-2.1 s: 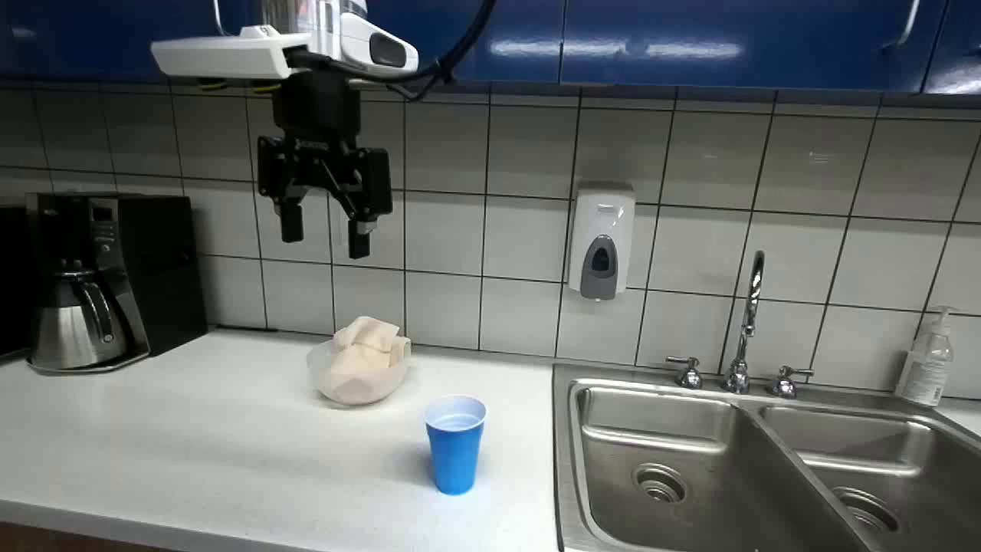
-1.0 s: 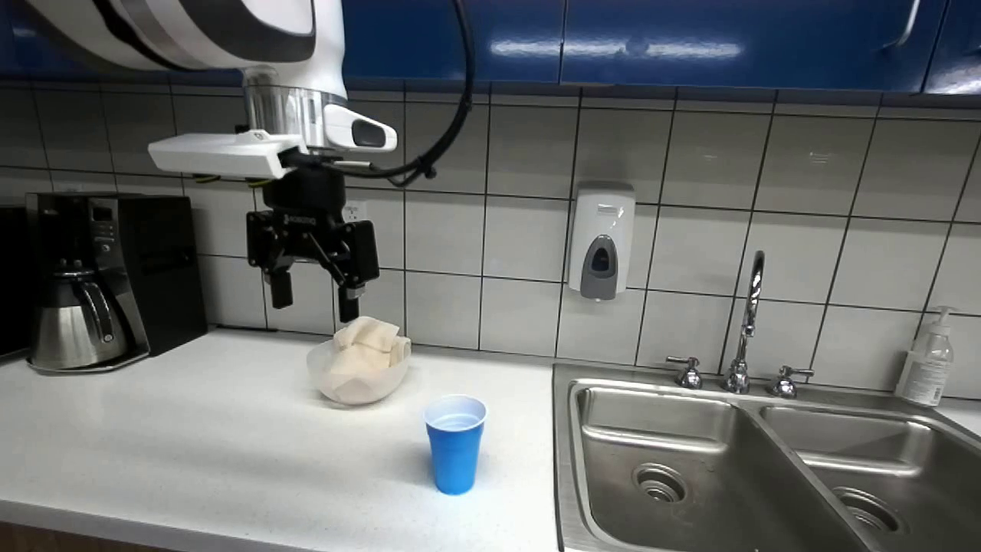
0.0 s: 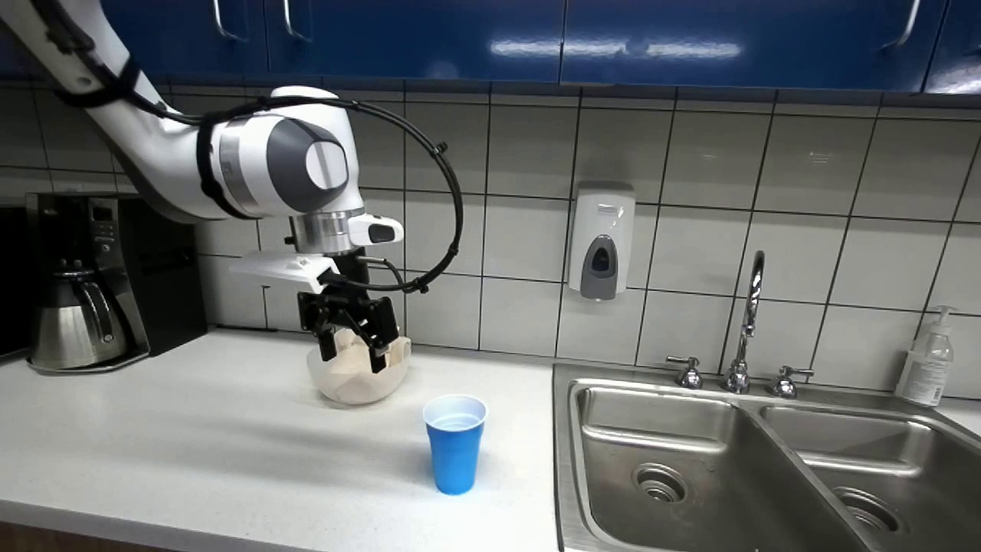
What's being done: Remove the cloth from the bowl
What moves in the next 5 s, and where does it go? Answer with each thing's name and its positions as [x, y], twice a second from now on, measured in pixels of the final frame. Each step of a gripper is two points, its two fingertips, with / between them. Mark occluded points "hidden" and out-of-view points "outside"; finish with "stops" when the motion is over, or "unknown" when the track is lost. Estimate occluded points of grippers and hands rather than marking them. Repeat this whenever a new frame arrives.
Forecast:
gripper: [377, 370]/[330, 359] [387, 361]/[346, 352] [375, 358]/[336, 349] [376, 356]/[338, 347] [375, 360]/[337, 352] [381, 370]/[344, 362] [384, 365]/[348, 358] [380, 369]/[344, 360] [388, 368]/[351, 360] [383, 372]/[347, 363] [383, 376]/[346, 367]

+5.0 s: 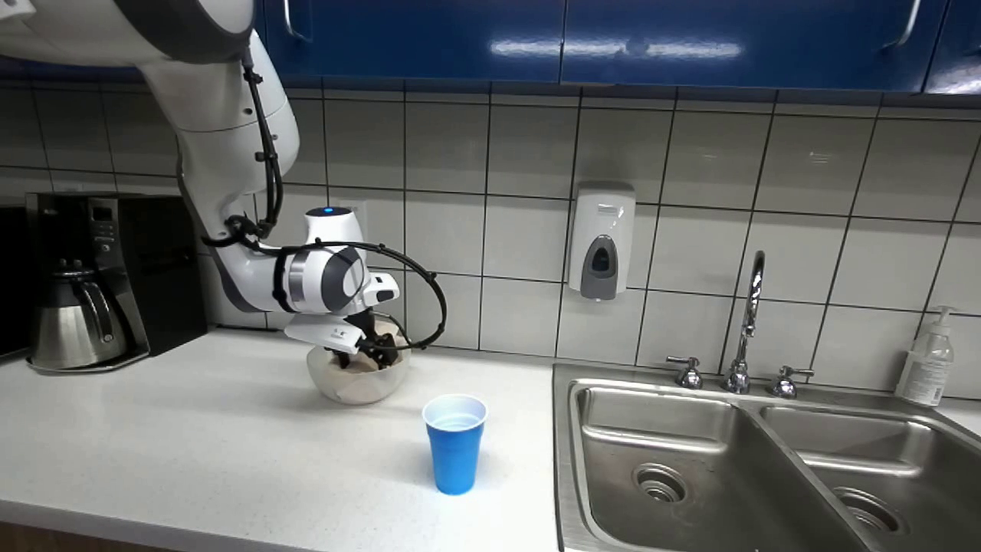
beige cloth: [363, 359] [363, 359] [363, 359] [366, 356] [369, 352] [371, 348] [374, 343] [360, 344] [337, 384] [313, 432] [319, 457]
gripper: [383, 376]/[346, 367] [380, 381]/[350, 374] [370, 381]/[362, 379] [371, 380]/[368, 380] [379, 353]/[377, 353] [373, 337]/[370, 336] [370, 320]/[367, 319] [355, 313]/[352, 312] [321, 346]/[319, 346] [303, 386]/[300, 386] [316, 415]/[313, 414]

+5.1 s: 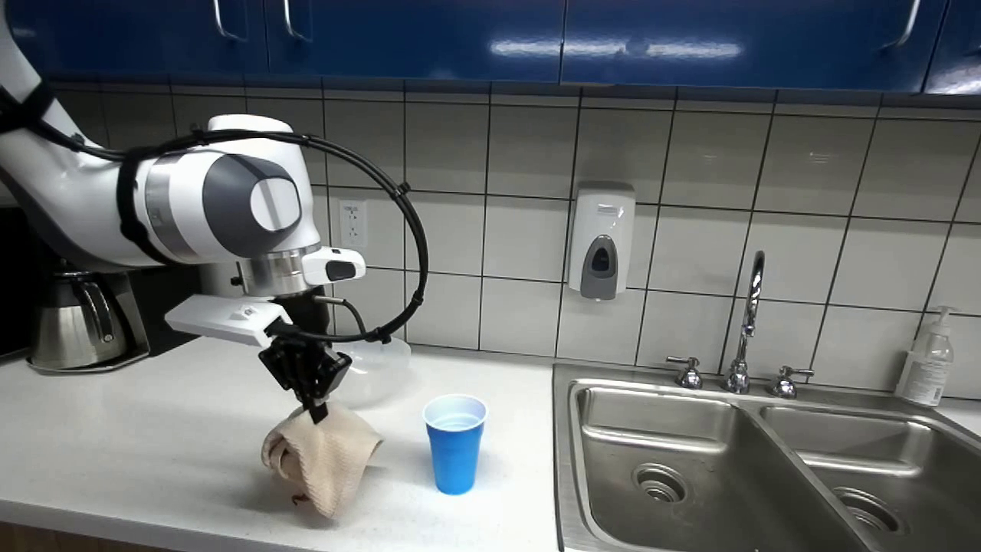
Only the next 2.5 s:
gripper: [317, 418]/[314, 417] [325, 437]/[322, 436] [327, 451]/[318, 448] [345, 421]/[313, 408] [325, 385]/[280, 369] [304, 357]/[252, 344]

